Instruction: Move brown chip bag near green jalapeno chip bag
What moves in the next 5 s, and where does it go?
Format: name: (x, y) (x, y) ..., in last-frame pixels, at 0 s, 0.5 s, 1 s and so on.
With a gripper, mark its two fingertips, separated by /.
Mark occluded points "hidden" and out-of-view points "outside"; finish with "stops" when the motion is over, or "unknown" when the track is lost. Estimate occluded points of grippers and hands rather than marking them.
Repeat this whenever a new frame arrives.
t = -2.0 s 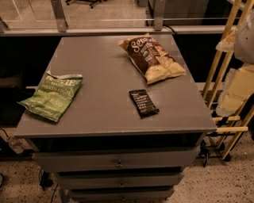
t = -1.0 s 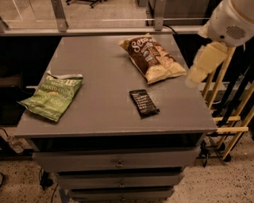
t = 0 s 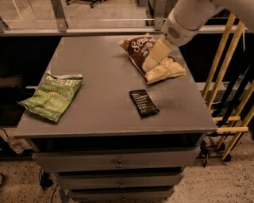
brown chip bag: (152, 59) (152, 59) (152, 59) (152, 59) (152, 59) (151, 60) (150, 59) (149, 57) (147, 55) (143, 54) (140, 56)
robot gripper: (146, 69)/(167, 33) (138, 71)/(160, 39) (133, 71)/(156, 43) (131, 74)/(155, 47) (133, 75)/(153, 51) (138, 72)/(151, 55) (142, 66)/(148, 58) (142, 61)/(148, 54) (141, 54)/(146, 47) (138, 52)/(143, 46) (136, 56)/(141, 50)

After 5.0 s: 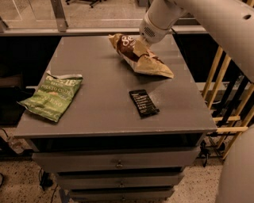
brown chip bag: (140, 56) (140, 58) (139, 59) (139, 60) (139, 60) (139, 61) (139, 59) (138, 56) (137, 52) (134, 41) (131, 35)
robot gripper: (136, 56)/(141, 50) (136, 61)/(140, 54) (135, 63)/(140, 56) (133, 66)/(142, 53) (127, 73)/(145, 48) (125, 74)/(145, 48) (126, 72)/(143, 50) (131, 67)/(141, 55) (135, 59)/(140, 53) (134, 49)/(139, 44) (132, 44)/(137, 38)

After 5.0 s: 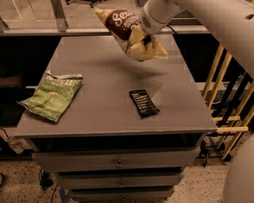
brown chip bag: (131, 35) (122, 36) (102, 36) (84, 38) (72, 45) (60, 52) (57, 56) (57, 57) (56, 58) (62, 61) (64, 62)
robot gripper: (132, 44)/(137, 38) (124, 45)/(130, 40) (106, 46)/(112, 40) (90, 48)/(96, 42) (80, 54)/(85, 47) (69, 60)/(74, 52) (66, 64)/(71, 56) (65, 65)/(70, 57) (65, 66)/(70, 58) (64, 72)/(72, 53) (62, 77)/(73, 49)

